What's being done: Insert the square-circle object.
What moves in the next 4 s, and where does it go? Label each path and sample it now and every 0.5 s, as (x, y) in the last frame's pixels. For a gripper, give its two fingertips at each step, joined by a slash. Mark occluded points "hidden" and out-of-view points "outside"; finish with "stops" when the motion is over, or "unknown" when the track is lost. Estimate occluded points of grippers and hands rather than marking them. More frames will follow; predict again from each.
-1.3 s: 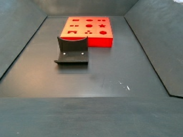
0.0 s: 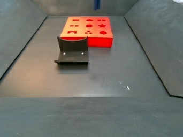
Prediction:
blue square-circle peg: (97, 2) (98, 4) (99, 6) (99, 6) (101, 7) (103, 10) (102, 13) (103, 17) (105, 18)
red board with shaped holes: (87, 31) (87, 31) (87, 31) (87, 31) (87, 31) (87, 31) (87, 31) (89, 31) (92, 30)
robot gripper: outside (99, 1)/(99, 0) (99, 2)/(99, 1) (99, 2)/(98, 1) (101, 4)/(101, 2) (103, 7)/(103, 6) (102, 11)/(102, 9) (104, 16)/(103, 14) (106, 17)/(105, 15)

